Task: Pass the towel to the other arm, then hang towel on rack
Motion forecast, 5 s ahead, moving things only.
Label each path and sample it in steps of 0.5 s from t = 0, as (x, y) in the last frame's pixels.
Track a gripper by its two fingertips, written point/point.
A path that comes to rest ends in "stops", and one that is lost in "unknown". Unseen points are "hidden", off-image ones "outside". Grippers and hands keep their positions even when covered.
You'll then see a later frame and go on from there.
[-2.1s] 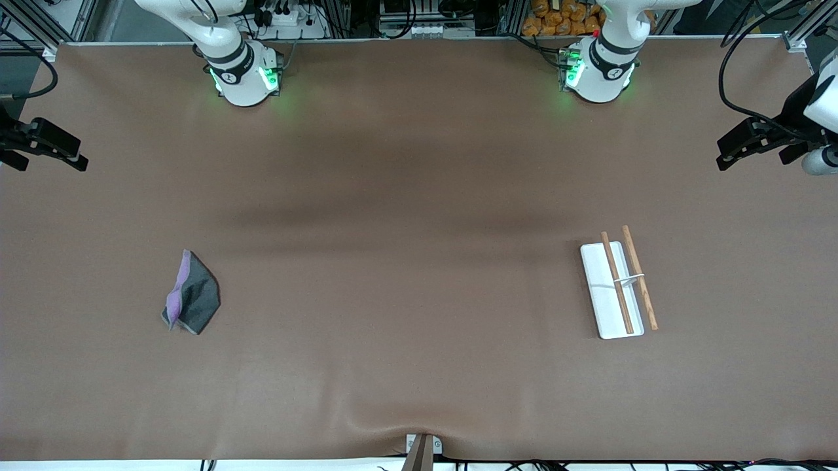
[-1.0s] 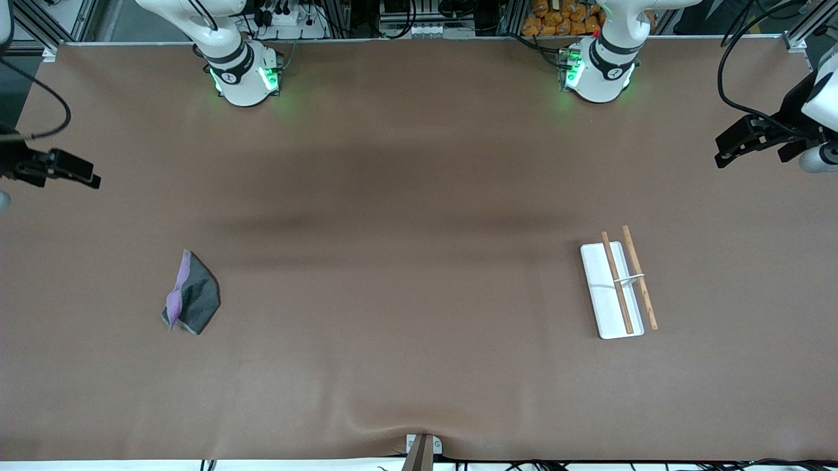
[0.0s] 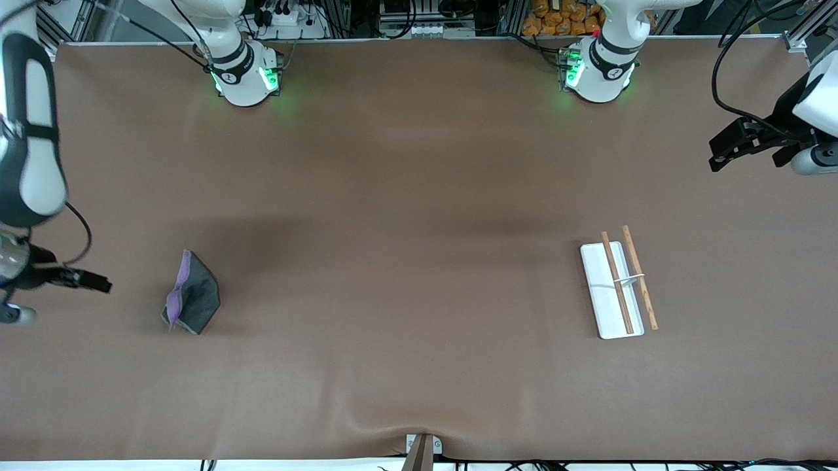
purple and grey towel: (192, 293) (192, 293) (192, 293) (192, 293) (192, 293) (191, 293) (195, 294) (200, 294) (273, 280) (374, 244) (437, 205)
robot's left gripper: (714, 167)/(772, 162) (711, 173)/(769, 169) (710, 177)/(767, 173) (708, 179)/(765, 175) (708, 179)/(764, 175) (708, 179)/(765, 175) (711, 178)/(768, 174) (713, 178)/(770, 174) (713, 178)/(770, 174) (707, 180)/(763, 176) (671, 183)/(724, 179)
robot's right gripper: (66, 282)/(107, 288) (116, 311)/(153, 315) (134, 321)/(169, 325) (141, 318)/(174, 325) (157, 318)/(173, 321) (164, 319)/(164, 319) (123, 314)/(124, 314) (149, 298)/(149, 298) (255, 273)/(256, 273) (375, 223)/(376, 223) (452, 181)/(453, 180)

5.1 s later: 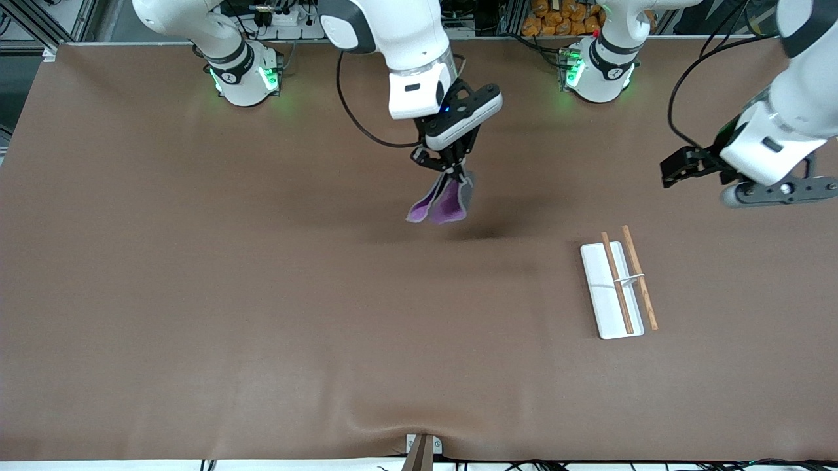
purple and grey towel: (444, 200) (469, 195) (482, 177) (494, 179) (487, 181) (484, 181) (486, 182) (484, 182) (483, 182) (482, 182) (490, 191)
robot's left gripper: (665, 184)/(718, 180) (606, 194)/(650, 191) (560, 220)/(597, 213) (517, 214)/(554, 201) (513, 203)/(548, 186) (507, 181)/(536, 168) (505, 174)/(531, 162) (505, 167)/(525, 157) (502, 163)/(518, 156) (508, 160)/(508, 160) (512, 163)/(513, 163)
robot's right gripper: (458, 178)/(459, 178) (491, 161)/(491, 161) (506, 151)/(506, 150) (511, 148)/(511, 148) (510, 150)/(510, 150) (508, 152)/(509, 152) stops

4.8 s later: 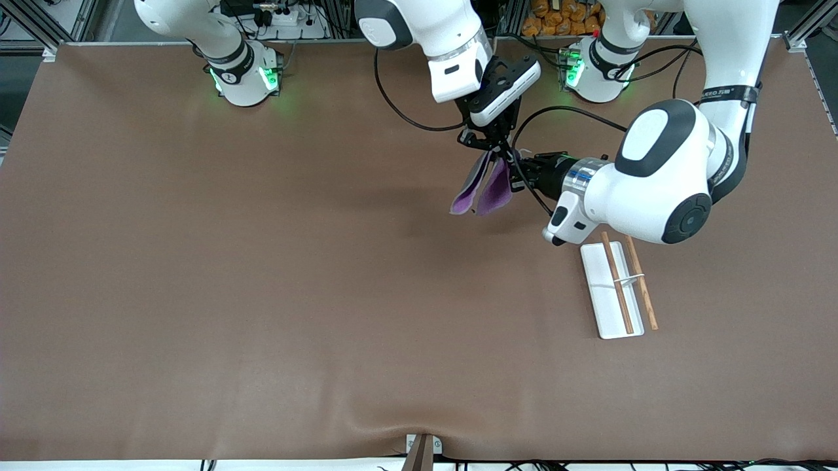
purple and grey towel: (483, 183) (505, 205) (521, 214) (544, 247) (567, 280) (593, 287) (619, 282) (638, 277) (640, 277) (633, 280) (623, 282)
robot's left gripper: (509, 161)/(510, 161) (525, 172)/(526, 171) (545, 183)/(545, 183) (587, 223)/(587, 223) (597, 263)/(598, 263) (648, 270)/(648, 270) (666, 251)/(666, 251) (689, 249)/(689, 249) (695, 249)/(695, 249) (699, 249)/(713, 248) (732, 239)/(763, 240)
robot's right gripper: (505, 156)/(506, 156) (495, 165)/(514, 148) (458, 195)/(497, 165) (358, 260)/(406, 239) (225, 294)/(274, 285) (137, 286)/(186, 282) (91, 250)/(143, 247) (40, 207)/(96, 206) (13, 183)/(71, 180) (30, 153)/(81, 154) (30, 153)/(80, 155)

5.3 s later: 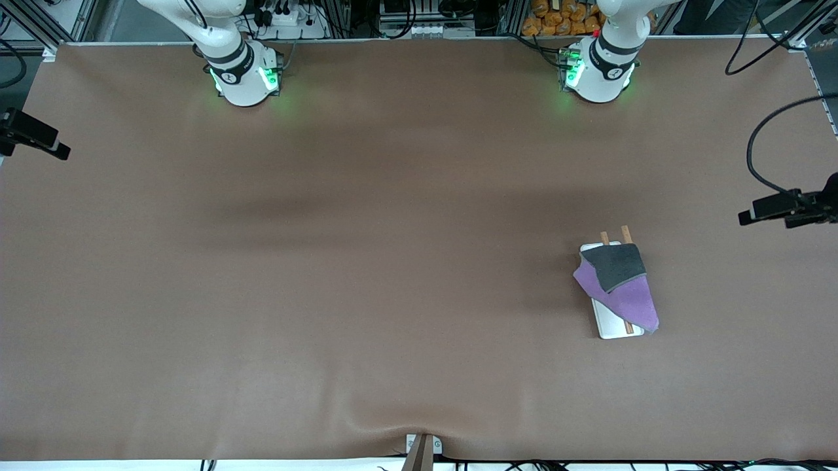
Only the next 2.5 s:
robot's left gripper: (742, 221)/(784, 223) (754, 200)/(810, 200) (749, 190)/(810, 191) (715, 178)/(775, 177) (709, 164)/(769, 161) (701, 163)/(759, 159)
robot's right gripper: (16, 151)/(67, 155) (6, 150)/(58, 154) outside/(45, 154) outside/(39, 153) stops

